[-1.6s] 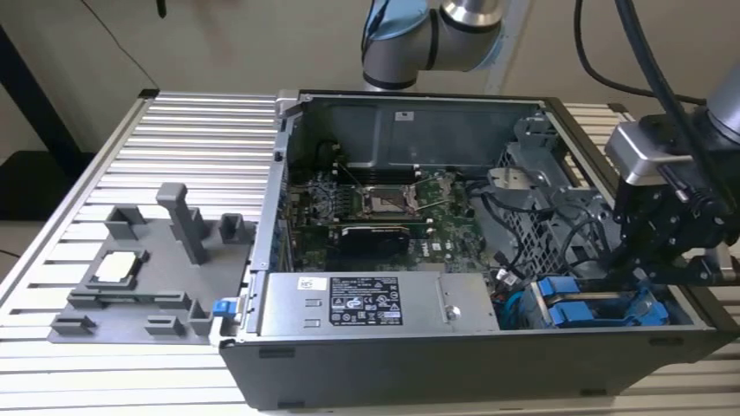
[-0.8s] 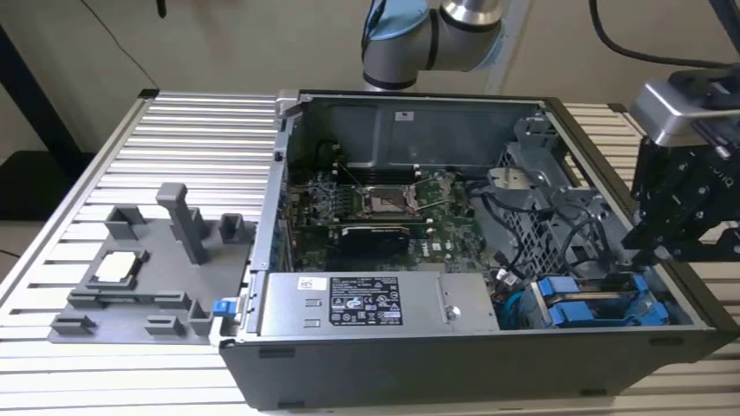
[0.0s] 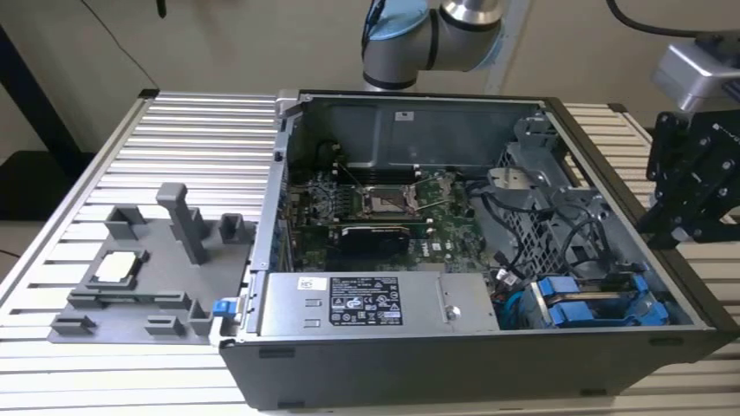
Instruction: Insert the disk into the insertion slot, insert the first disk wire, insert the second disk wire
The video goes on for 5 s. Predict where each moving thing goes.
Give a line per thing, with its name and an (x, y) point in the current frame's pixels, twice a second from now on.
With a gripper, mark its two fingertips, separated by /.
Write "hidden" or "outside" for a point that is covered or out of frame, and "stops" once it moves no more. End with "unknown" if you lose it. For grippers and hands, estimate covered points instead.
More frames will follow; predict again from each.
gripper: (650, 226)/(661, 241) (645, 222)/(655, 236) (627, 214)/(637, 228) (607, 207)/(616, 221) (592, 203)/(600, 216) (587, 202)/(596, 215) (567, 199)/(575, 211) (551, 199)/(558, 211) (541, 203)/(549, 215) stops

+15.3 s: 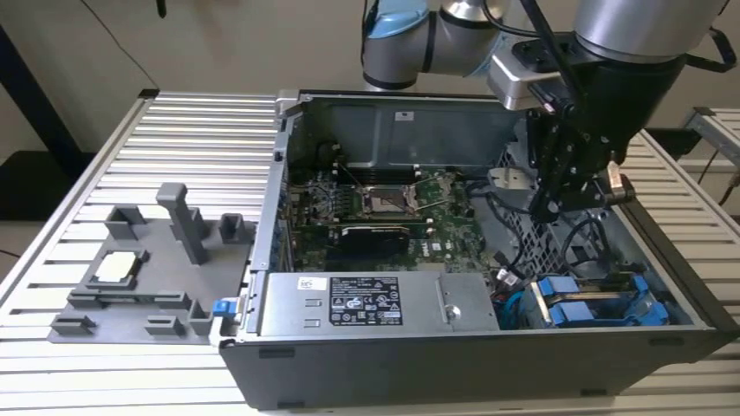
black disk cable: (509, 220) (517, 222) (525, 224) (532, 228) (539, 232) (542, 232) (545, 232) (547, 235) (549, 237) stops
gripper: (545, 213)/(548, 217) (556, 221)/(559, 225) (570, 232)/(573, 236) (582, 245)/(585, 250) (587, 254)/(591, 259) (583, 249)/(587, 254) (593, 250)/(597, 255) (595, 257)/(598, 262) (598, 264)/(601, 270) stops

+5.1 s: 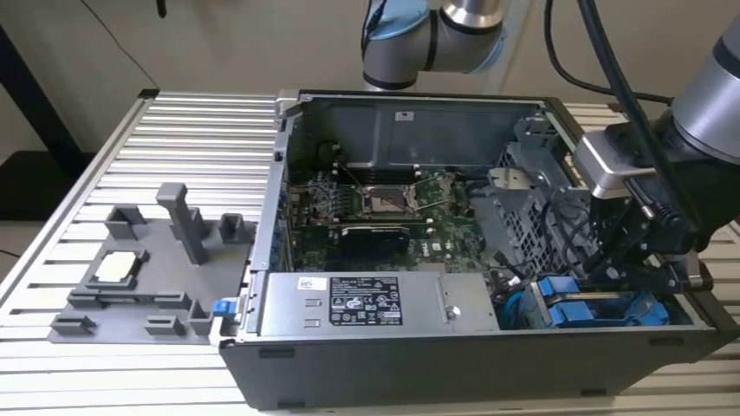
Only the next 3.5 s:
gripper: (599, 269)/(602, 274) (598, 270)/(601, 275) (596, 272)/(599, 277) (594, 270)/(600, 280) (597, 264)/(604, 276) (604, 254)/(611, 266) stops

